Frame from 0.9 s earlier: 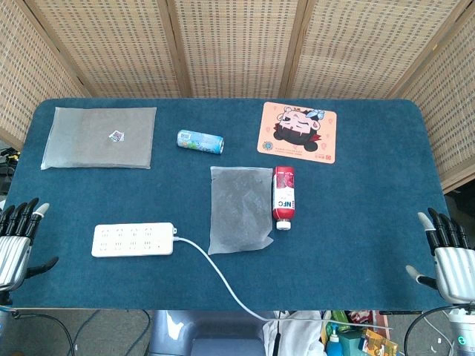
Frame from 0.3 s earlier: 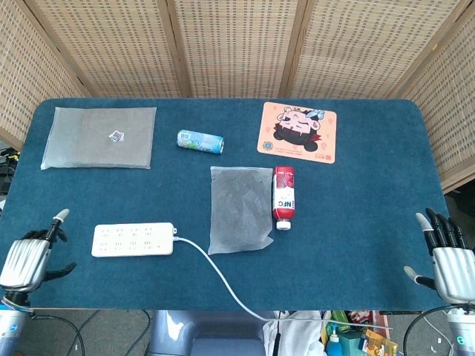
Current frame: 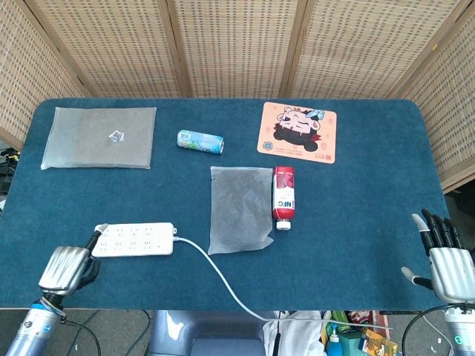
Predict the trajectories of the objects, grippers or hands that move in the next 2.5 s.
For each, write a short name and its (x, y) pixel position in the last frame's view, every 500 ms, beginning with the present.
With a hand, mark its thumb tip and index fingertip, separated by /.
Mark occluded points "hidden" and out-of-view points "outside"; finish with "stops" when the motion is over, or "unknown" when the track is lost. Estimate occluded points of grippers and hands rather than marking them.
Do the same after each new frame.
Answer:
left hand: (97, 261)/(106, 225) (131, 255)/(144, 228) (143, 254)/(157, 237) (146, 254)/(159, 238) (145, 248)/(159, 231) (81, 230)/(94, 195)

